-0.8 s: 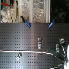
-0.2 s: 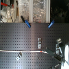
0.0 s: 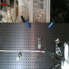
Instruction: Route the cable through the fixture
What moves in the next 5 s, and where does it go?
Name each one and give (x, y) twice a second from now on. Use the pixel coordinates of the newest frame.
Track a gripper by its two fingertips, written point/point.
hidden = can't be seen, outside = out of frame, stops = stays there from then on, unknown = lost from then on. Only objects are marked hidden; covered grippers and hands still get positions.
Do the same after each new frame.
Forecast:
white cable with red marking: (30, 51) (30, 51) (30, 51) (28, 50) (27, 50) (25, 49) (25, 49) stops
robot's right gripper: (58, 55)/(59, 54) (58, 54)/(58, 54) (57, 51)/(57, 51) (53, 50)/(53, 49) (50, 50)/(50, 49) (48, 49)/(48, 49) (48, 49)/(48, 49) (48, 50)/(48, 49) (47, 49)/(47, 48) (47, 50)/(48, 50) (47, 49)/(48, 49)

